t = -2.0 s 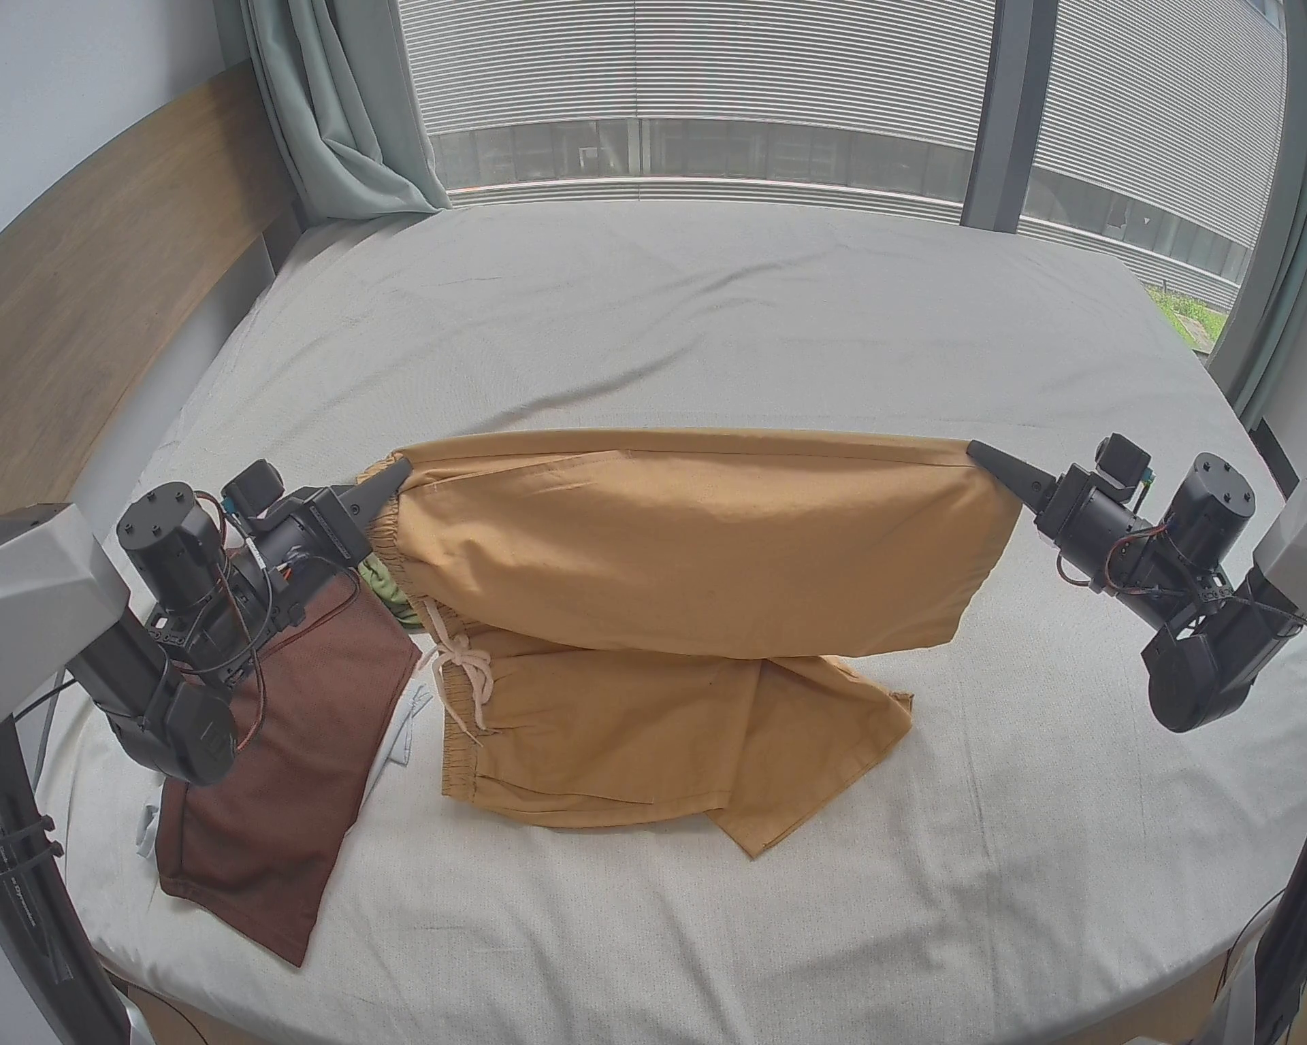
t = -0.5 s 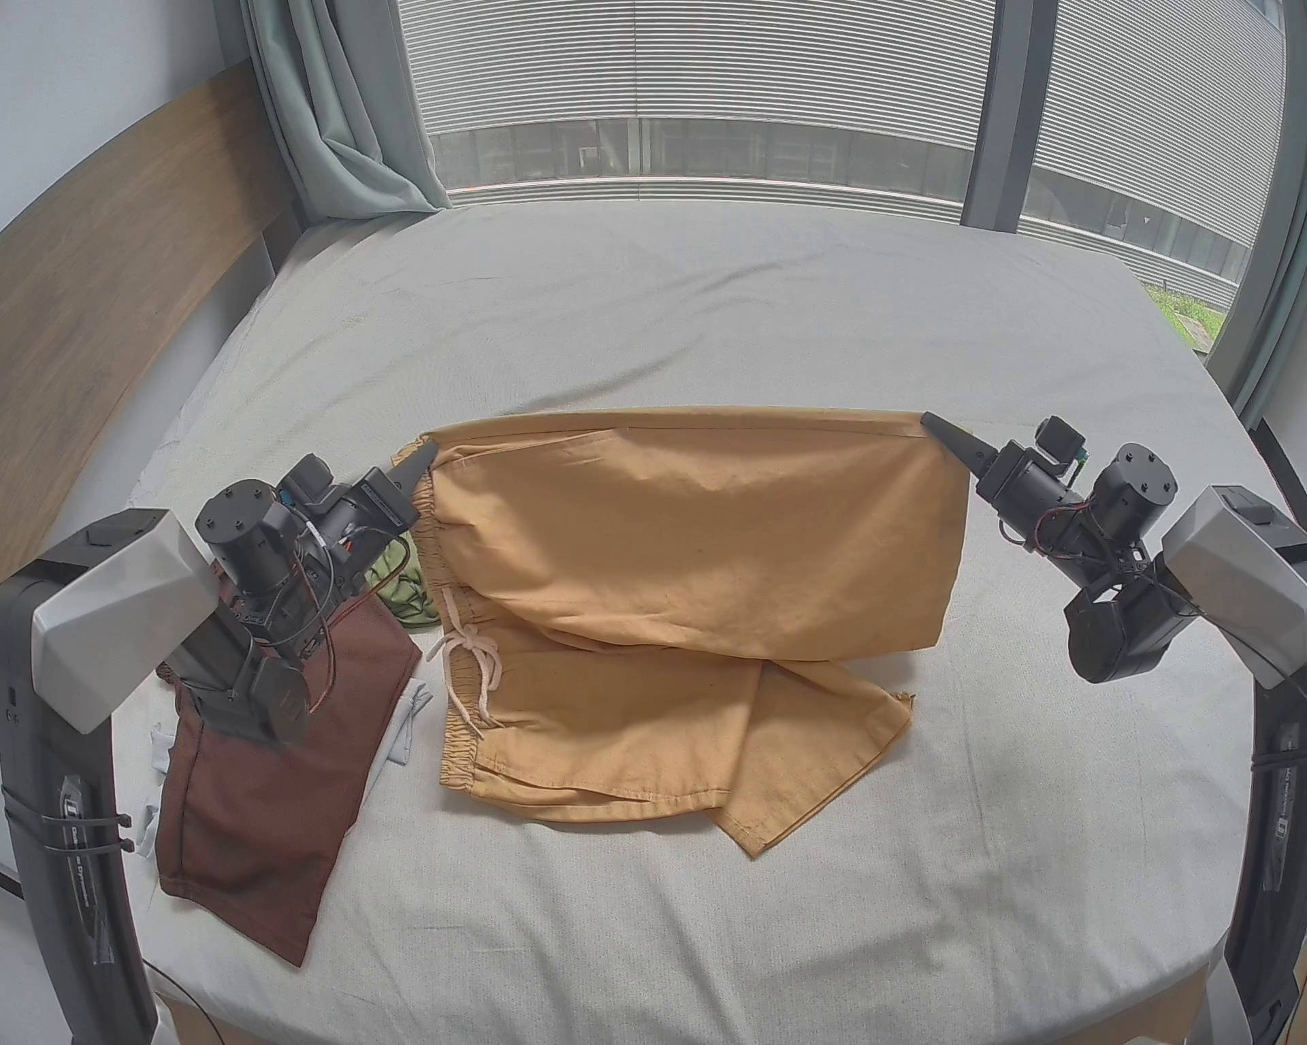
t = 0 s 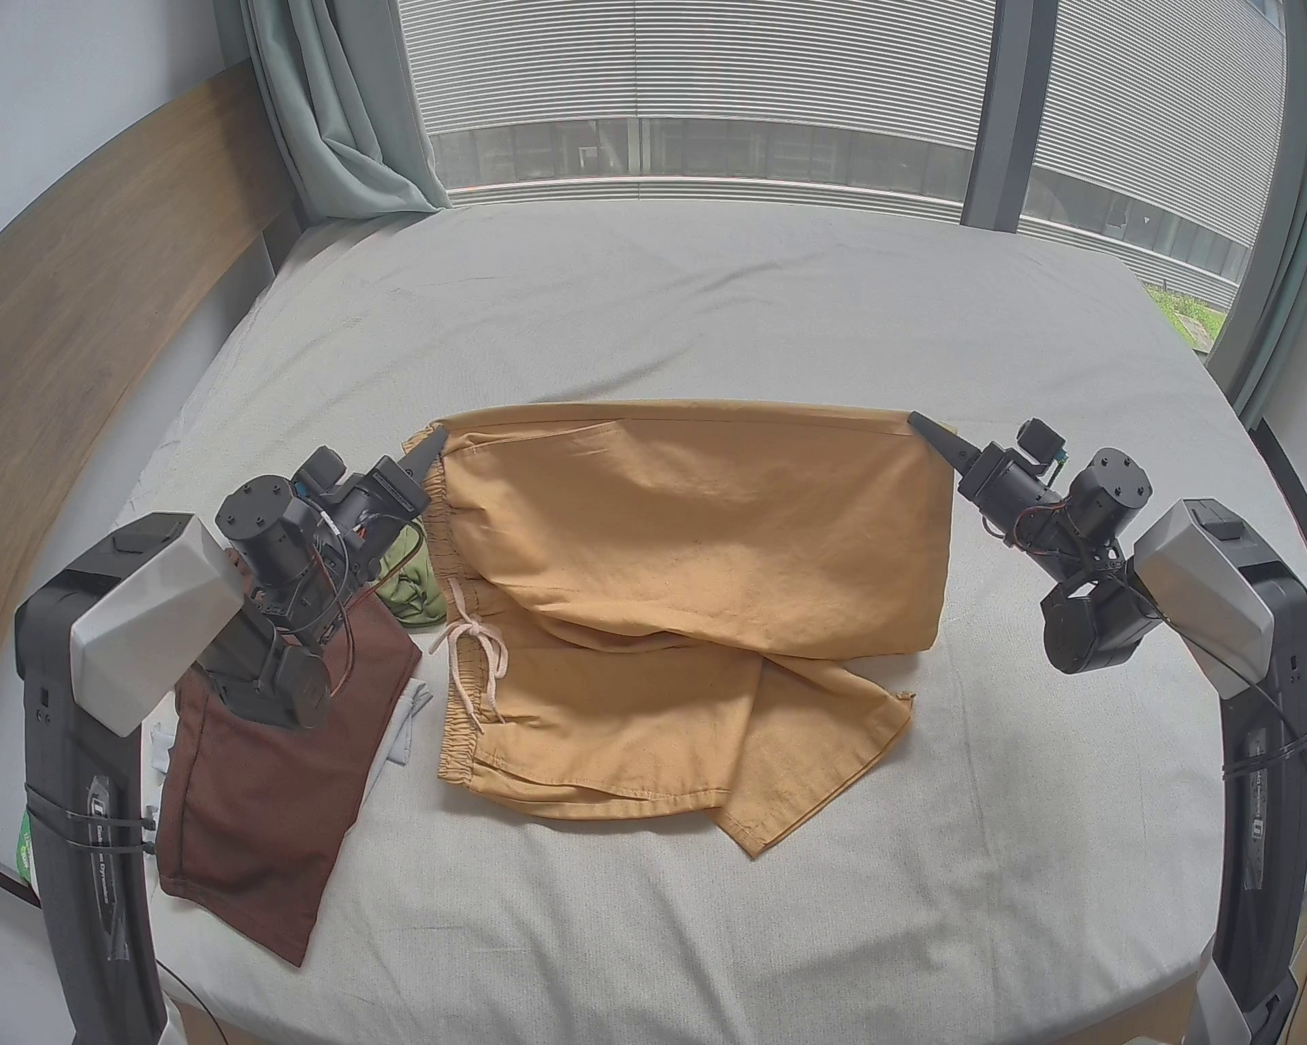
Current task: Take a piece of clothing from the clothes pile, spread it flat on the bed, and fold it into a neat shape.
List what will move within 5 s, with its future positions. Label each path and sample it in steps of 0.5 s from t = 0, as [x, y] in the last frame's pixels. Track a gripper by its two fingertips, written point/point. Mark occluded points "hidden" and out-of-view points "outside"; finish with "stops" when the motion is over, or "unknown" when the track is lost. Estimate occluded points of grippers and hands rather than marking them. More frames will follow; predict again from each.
tan drawstring shorts: [672, 600] [670, 600] [665, 617] [661, 633] stops
robot's left gripper: [442, 438]/[444, 436] [442, 440]/[444, 438] [443, 449]/[452, 442] [440, 489]/[475, 452] [423, 553]/[462, 516] [385, 579]/[424, 544] [383, 606]/[429, 607] [400, 649]/[454, 675] [404, 653]/[459, 683] stops
robot's right gripper: [915, 416]/[916, 416] [899, 409]/[900, 409] [887, 408]/[889, 409] [881, 427]/[903, 437] [876, 498]/[905, 504] [902, 556]/[934, 560] [906, 605]/[939, 604] [903, 657]/[940, 651] [888, 705]/[927, 704] [881, 699]/[916, 719] [875, 676]/[910, 706]

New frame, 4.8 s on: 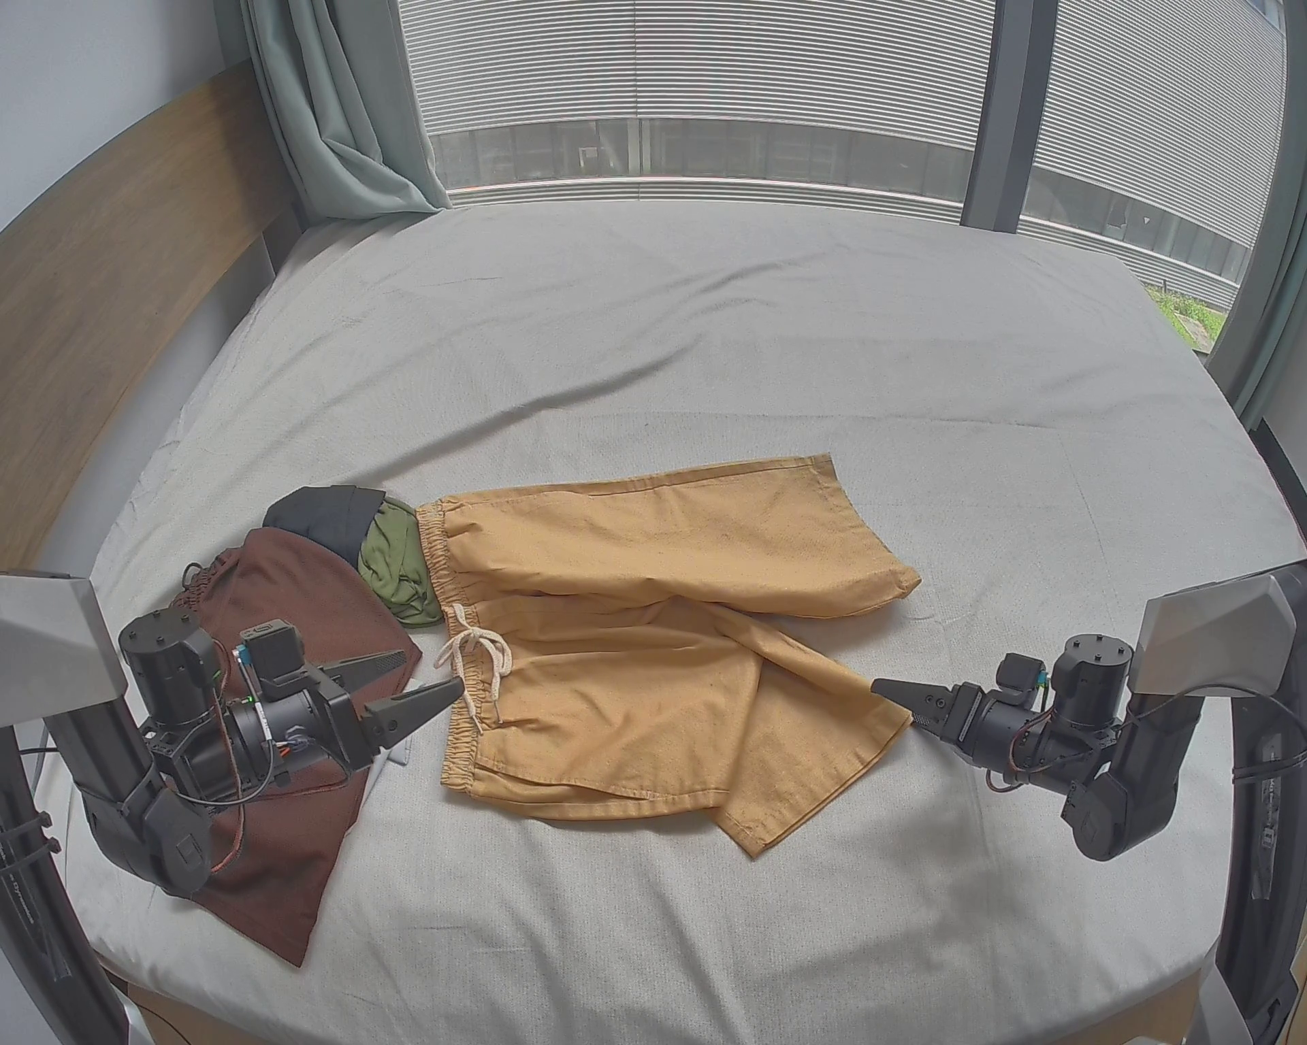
robot's left gripper: [406, 659]/[460, 687] [408, 660]/[463, 692] [412, 662]/[467, 695] [413, 663]/[468, 696] [413, 663]/[467, 695] [412, 663]/[467, 695] [412, 660]/[466, 692] [410, 658]/[465, 690] [411, 659]/[466, 692] [411, 663]/[465, 694] [410, 688]/[463, 713]
robot's right gripper: [876, 682]/[911, 710] [887, 687]/[897, 695] [899, 631]/[901, 633] [924, 604]/[925, 606] [909, 630]/[921, 640] [839, 742]/[890, 748] [810, 795]/[862, 798] [782, 808]/[830, 816] [821, 814]/[824, 814] [883, 809]/[886, 809] [910, 802]/[913, 801]

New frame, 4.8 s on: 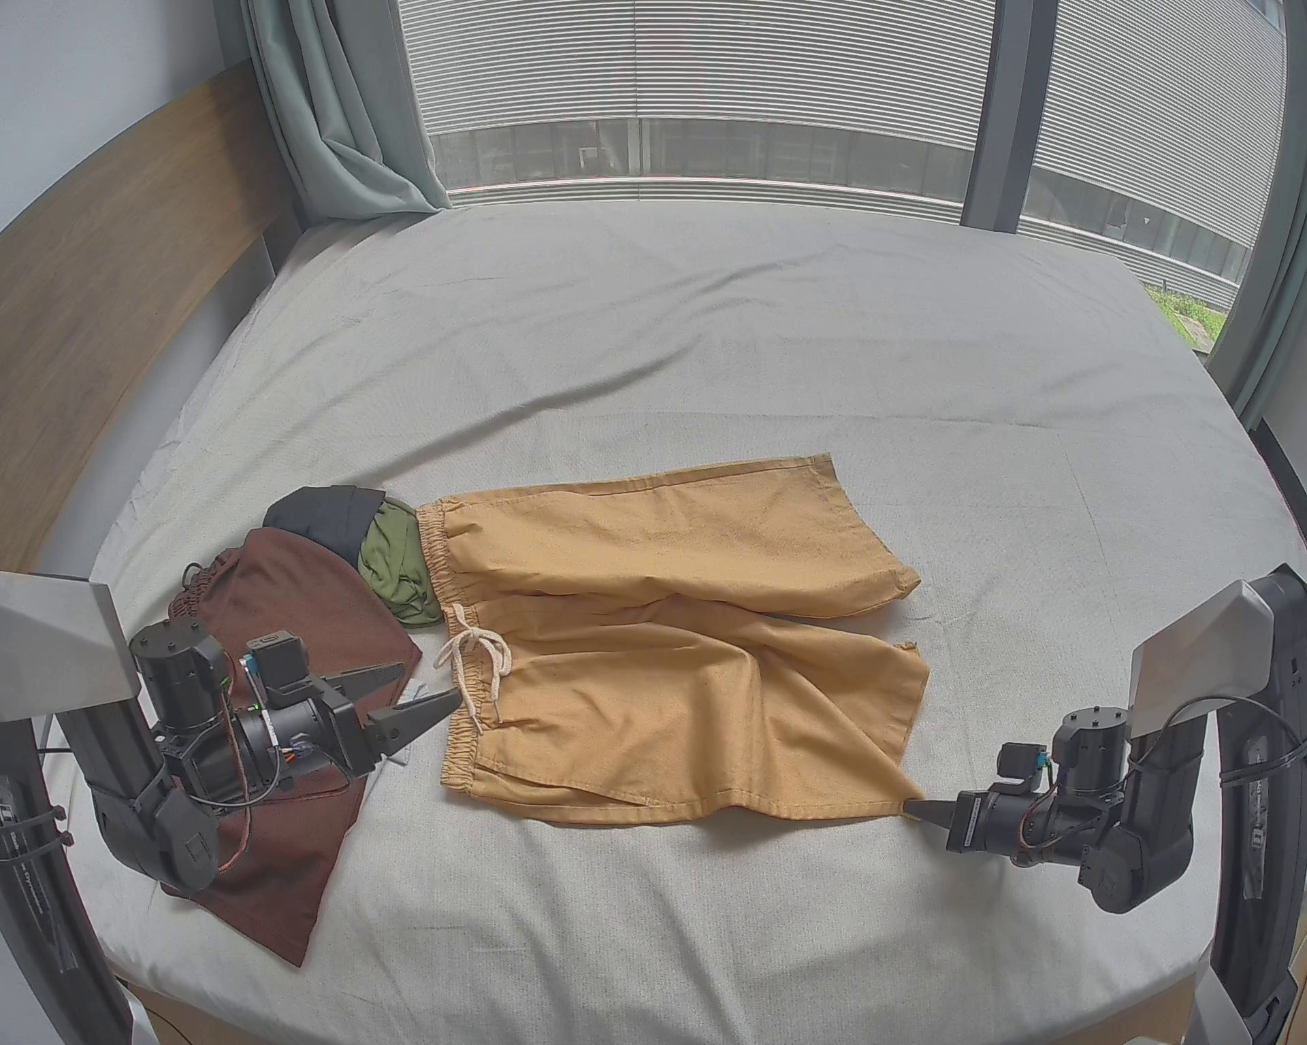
tan drawstring shorts: [672, 645] [672, 645] [672, 645] [672, 645] [672, 645] [672, 647] [672, 659] [674, 671] stops
robot's left gripper: [406, 670]/[459, 698] [404, 700]/[452, 715] [416, 736]/[464, 745] [438, 766]/[485, 764] [451, 774]/[502, 772] [474, 773]/[479, 773] [458, 794]/[462, 794] [444, 822]/[449, 823] [437, 829]/[461, 831] [423, 789]/[474, 794] [427, 775]/[480, 782]
robot's right gripper: [907, 803]/[910, 803] [907, 801]/[910, 801] [905, 801]/[908, 801] [905, 799]/[907, 799] [904, 801]/[907, 801] [905, 805]/[908, 804] [914, 827]/[917, 827] [935, 842]/[938, 842] [926, 841]/[948, 833] [896, 724]/[942, 721] [890, 651]/[939, 660]

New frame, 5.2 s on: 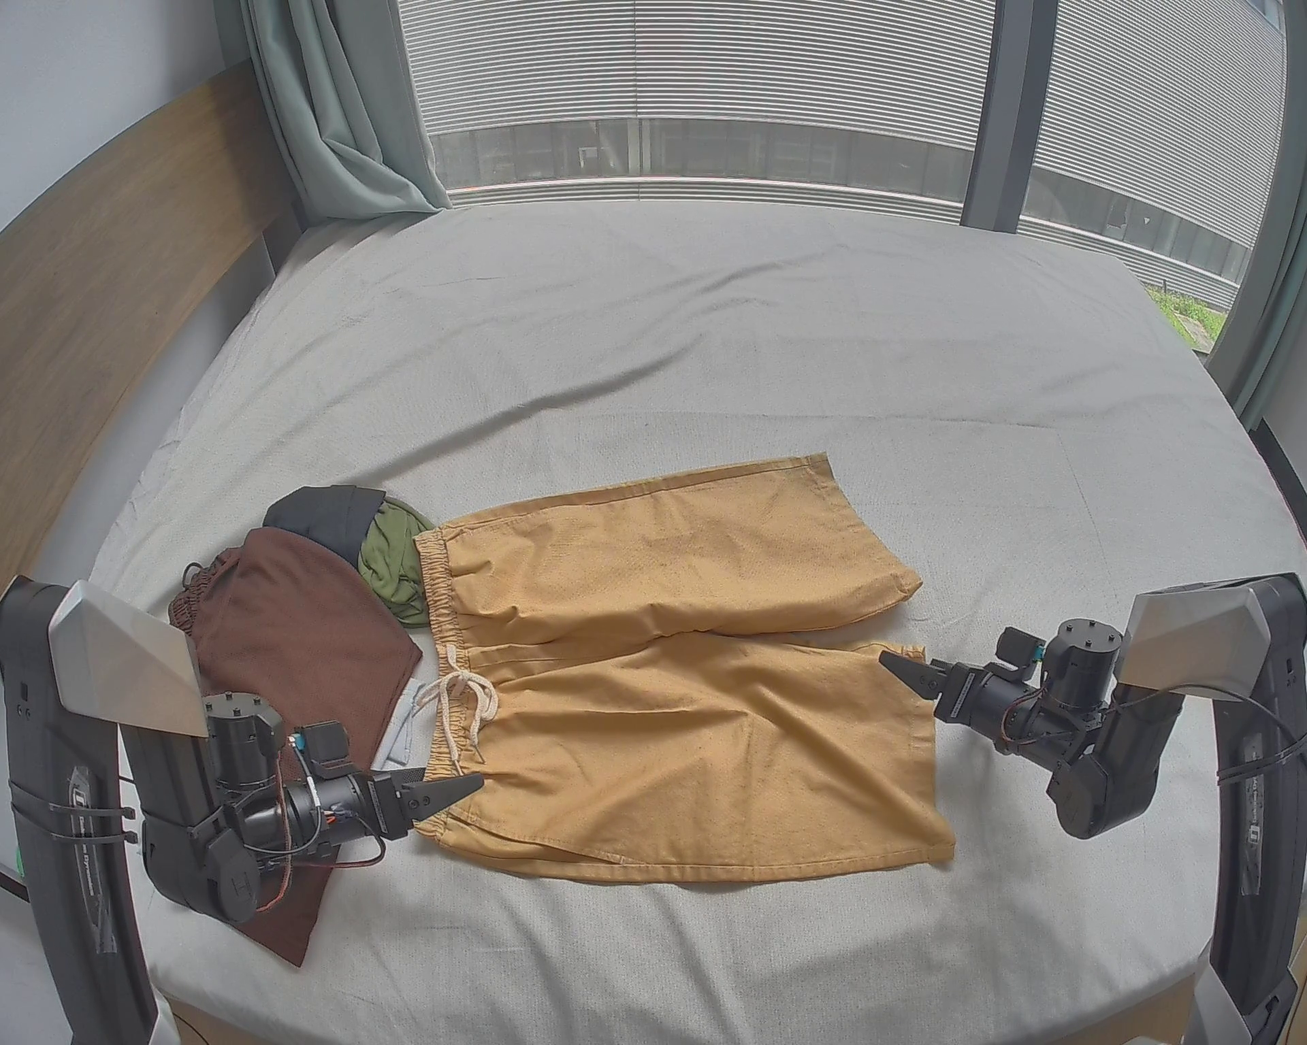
robot's left gripper: [429, 775]/[481, 782] [431, 775]/[484, 783] [432, 777]/[485, 786] [432, 779]/[485, 788] [429, 791]/[483, 804] [428, 818]/[482, 831] [448, 825]/[456, 827] [452, 829]/[455, 830] [444, 826]/[457, 828] [424, 817]/[477, 825] [445, 820]/[449, 821]
robot's right gripper: [884, 653]/[933, 661] [906, 649]/[909, 649] [919, 616]/[921, 617] [922, 614]/[928, 615] [898, 628]/[944, 633] [896, 668]/[939, 661] [898, 675]/[941, 668] [910, 780]/[955, 747] [911, 803]/[956, 770] [908, 807]/[953, 773] [911, 816]/[957, 782]

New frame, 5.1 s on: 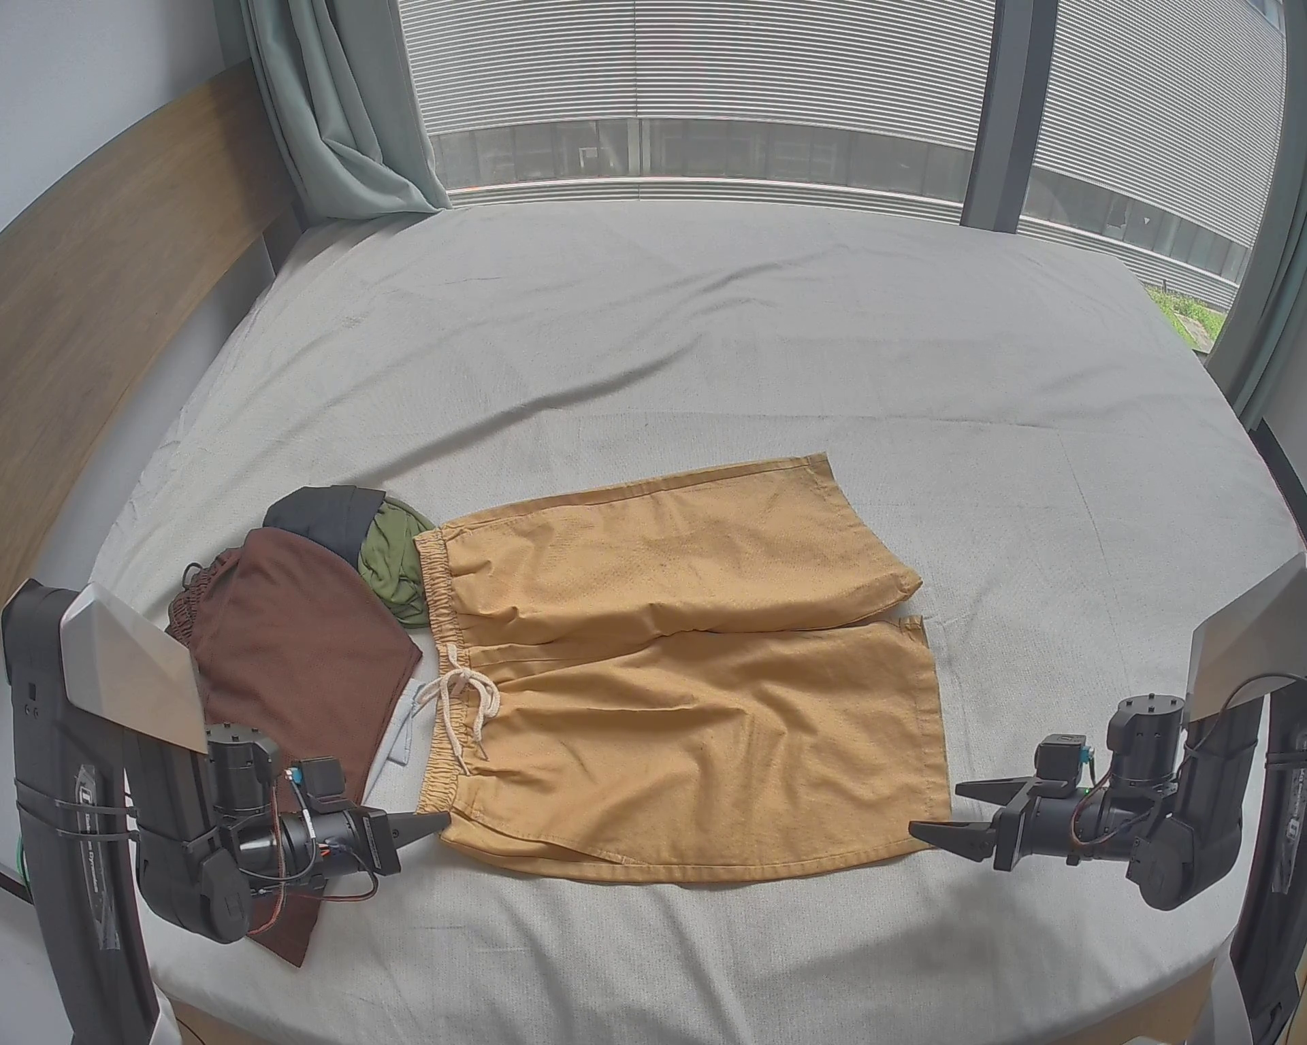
tan drawstring shorts: [680, 676] [680, 676] [680, 676] [680, 676] [680, 677] [680, 685] [682, 699] [684, 714] [684, 714] [676, 696] [672, 674]
robot's left gripper: [445, 821]/[449, 821] [447, 823]/[452, 824] [449, 826]/[453, 827] [449, 825]/[453, 826] [448, 823]/[453, 823] [449, 842]/[453, 843] [441, 870]/[444, 872] [440, 890]/[444, 892] [438, 884]/[441, 886] [446, 830]/[450, 832] [444, 776]/[448, 777]
robot's right gripper: [912, 823]/[958, 786] [911, 847]/[957, 811] [903, 852]/[948, 824] [916, 832]/[929, 824] [923, 832]/[926, 830] [932, 850]/[935, 848] [937, 862]/[940, 860] [939, 882]/[942, 880] [937, 867]/[939, 864] [937, 806]/[940, 804] [944, 753]/[947, 751]

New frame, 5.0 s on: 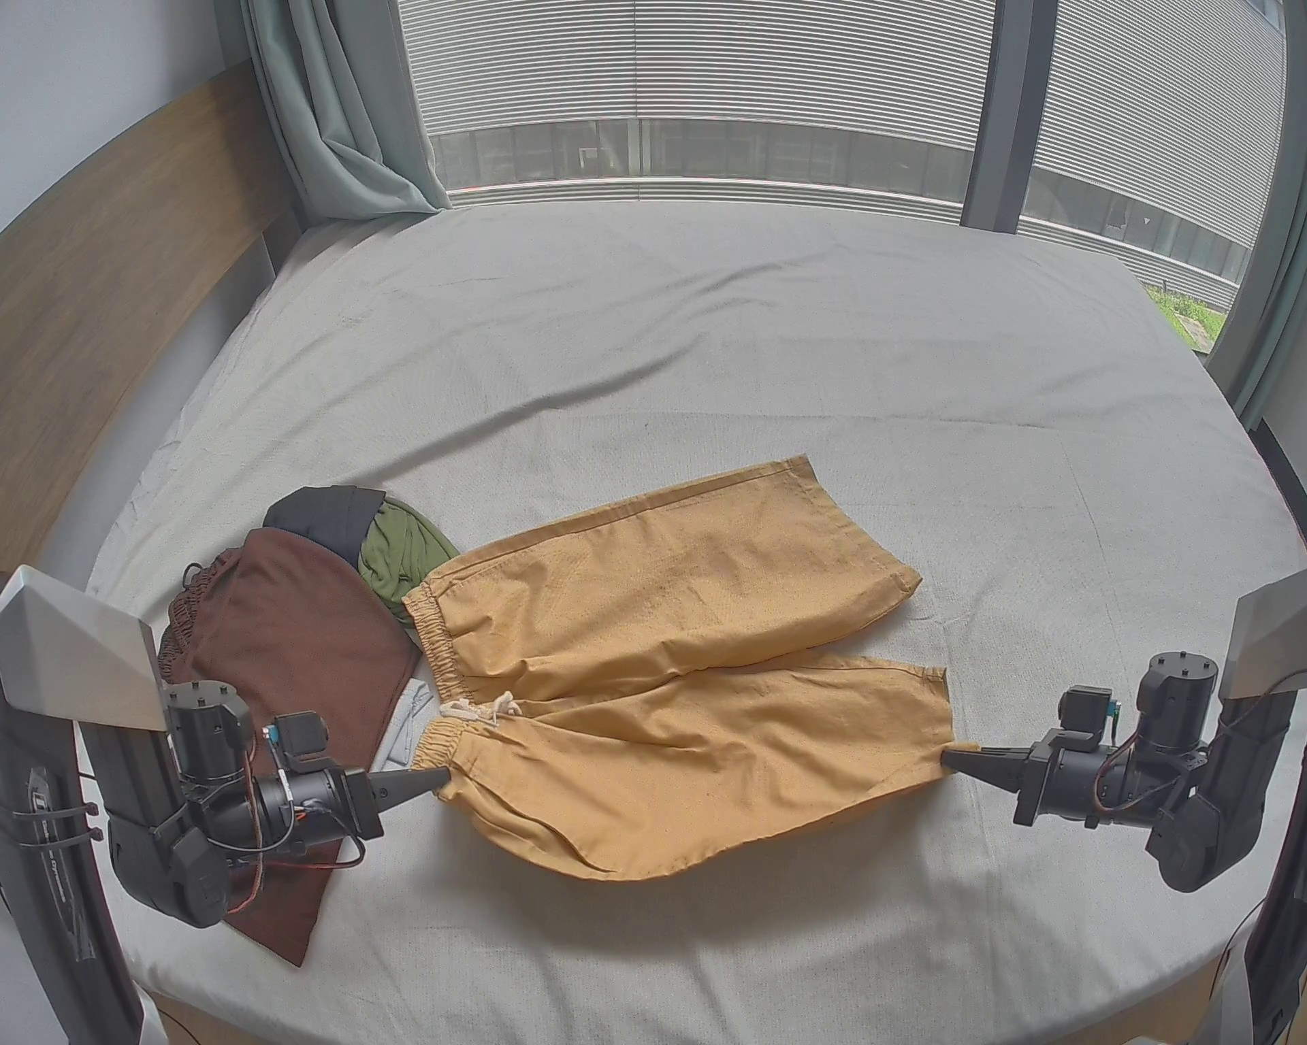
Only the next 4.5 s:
tan drawstring shorts: [672, 674] [672, 653] [672, 647] [668, 636] [662, 614] [667, 605] [672, 597] [671, 589] stops
robot's left gripper: [444, 776]/[448, 777] [440, 723]/[444, 723] [438, 712]/[442, 712] [431, 697]/[434, 697] [424, 684]/[428, 683] [411, 658]/[415, 657] [405, 644]/[408, 642] [396, 621]/[400, 618] stops
robot's right gripper: [944, 753]/[947, 751] [960, 723]/[962, 721] [966, 702]/[968, 700] [968, 685]/[970, 682] [969, 578]/[971, 578] [943, 508]/[944, 508] [911, 452]/[913, 453] [888, 438]/[889, 439] [874, 424]/[876, 425] [860, 419]/[861, 420]

